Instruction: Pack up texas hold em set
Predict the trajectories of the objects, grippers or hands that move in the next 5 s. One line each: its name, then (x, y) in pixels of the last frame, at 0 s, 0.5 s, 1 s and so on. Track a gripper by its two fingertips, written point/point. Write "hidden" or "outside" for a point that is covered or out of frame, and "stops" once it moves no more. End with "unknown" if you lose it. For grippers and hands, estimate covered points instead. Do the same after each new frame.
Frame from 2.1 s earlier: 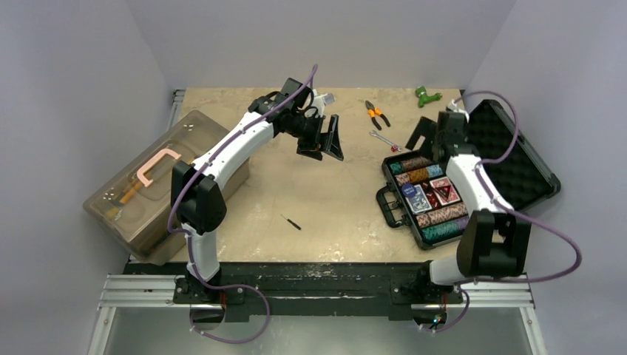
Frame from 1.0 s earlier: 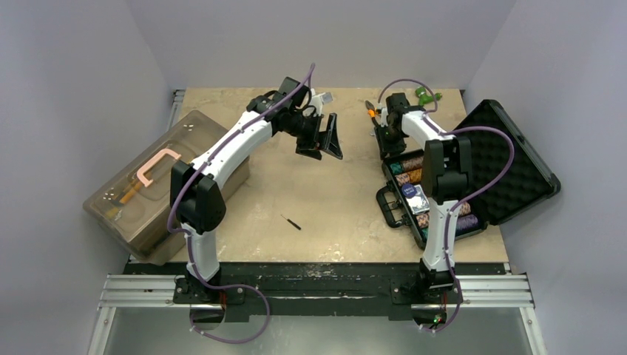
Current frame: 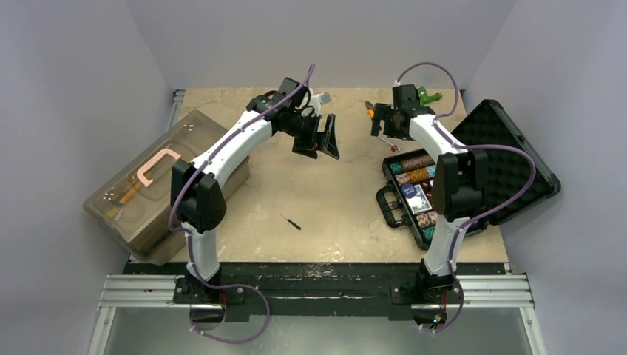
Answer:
robot's left gripper: (319, 157)/(338, 157) (302, 184)/(323, 192) (291, 179)/(312, 188) (283, 173)/(304, 181) (272, 171)/(293, 172) (271, 172)/(292, 172) (271, 172)/(292, 172) (271, 172)/(292, 172) (271, 174)/(292, 174) stops
robot's right gripper: (375, 133)/(400, 137) (382, 124)/(404, 132) (388, 136)/(405, 141) (389, 143)/(399, 144) (387, 146)/(402, 146) (390, 142)/(397, 142) (390, 147)/(396, 147) (389, 150)/(394, 150) (389, 147)/(392, 147) (414, 134)/(416, 135) (435, 189)/(437, 192)

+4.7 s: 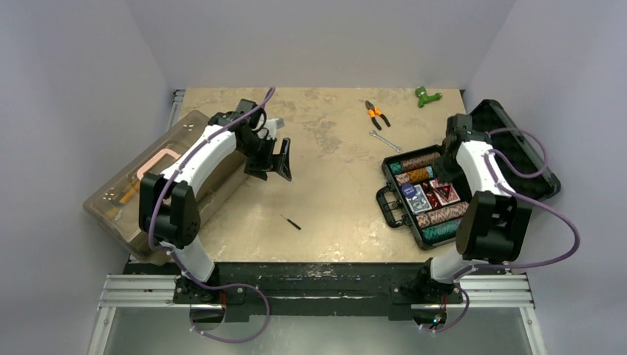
robot's right gripper: (436, 179)/(438, 181) (433, 185)/(434, 187) (431, 184)/(432, 186) (427, 189)/(428, 191) (428, 190)/(429, 192) (424, 187)/(429, 197) (415, 146)/(438, 163) (479, 117)/(508, 124) (509, 118)/(528, 119) (507, 128)/(525, 128) (514, 132)/(519, 131)

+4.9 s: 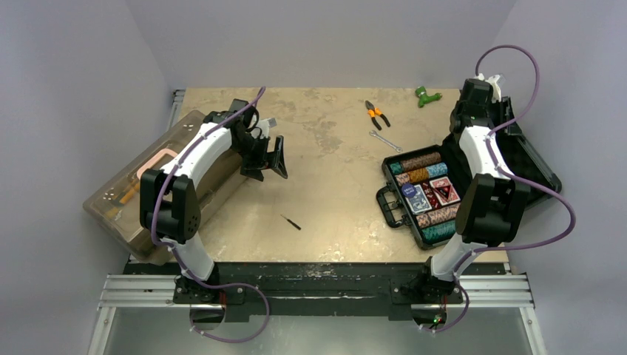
black poker set case: (468, 177) (467, 177) (461, 177) (468, 177) (468, 177) (468, 177) (468, 177) (468, 177) (468, 177) (463, 178) (448, 184)
robot's left gripper: (266, 180)/(287, 177) (267, 182)/(288, 178) (285, 184)/(306, 182) (299, 169)/(317, 170) (311, 150)/(326, 149) (317, 171)/(333, 172) stops
robot's right gripper: (512, 132)/(520, 131) (509, 132)/(510, 132) (478, 137)/(478, 137) (427, 151)/(437, 151) (470, 144)/(499, 143) (493, 142)/(521, 139) (506, 135)/(523, 131) (512, 132)/(518, 130) (518, 132)/(518, 132) (503, 134)/(503, 134) (464, 147)/(465, 147)

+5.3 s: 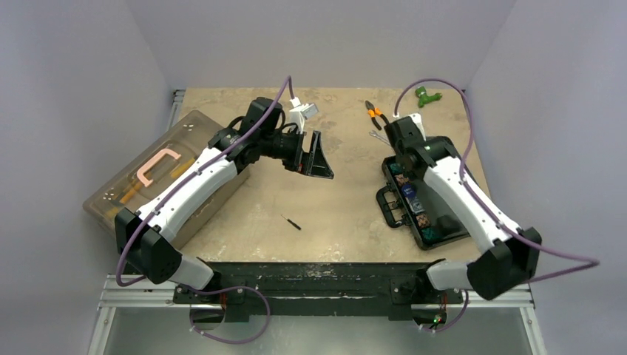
robot's left gripper: (317, 171)/(333, 175) (315, 171)/(332, 177) (331, 189)/(345, 192) (366, 210)/(372, 211) (381, 208)/(385, 207) (383, 207)/(389, 205) (383, 210)/(386, 209) (383, 210)/(387, 209) (390, 208)/(394, 207) (394, 207)/(396, 206) (400, 201)/(400, 201)
robot's right gripper: (419, 170)/(419, 170) (386, 175)/(414, 182) (415, 184)/(415, 184) (410, 178)/(411, 178) stops

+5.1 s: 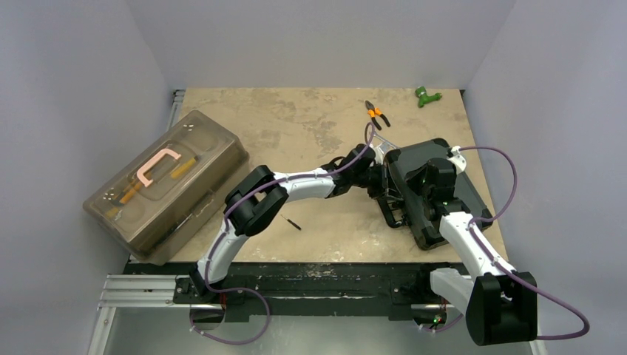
robot's left gripper: (403, 199)/(403, 199) (384, 213)/(390, 211) (386, 207)/(389, 206) (390, 204)/(390, 204) (392, 203)/(392, 203) (403, 198)/(406, 196) (404, 197)/(409, 194) (397, 200)/(397, 200) (393, 202)/(393, 202) stops

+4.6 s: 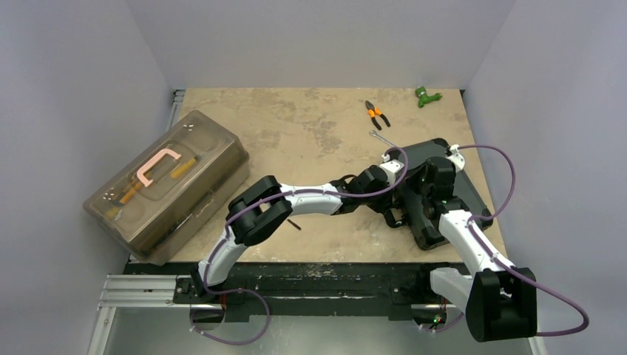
robot's left gripper: (393, 205)/(393, 205) (395, 206)/(395, 206) (391, 204)/(391, 204) (363, 186)/(366, 186) (345, 188)/(349, 189) (337, 203)/(342, 204) (337, 202)/(342, 203) (335, 202)/(339, 202) (329, 201)/(333, 201) (324, 198)/(328, 199) (273, 155)/(287, 162)
robot's right gripper: (405, 175)/(405, 175) (405, 175)/(405, 175) (407, 179)/(407, 179) (399, 192)/(399, 192) (393, 212)/(393, 212) (393, 204)/(393, 204) (394, 207)/(394, 207) (395, 207)/(395, 207) (405, 205)/(405, 205) (395, 164)/(395, 164) (416, 142)/(425, 144)

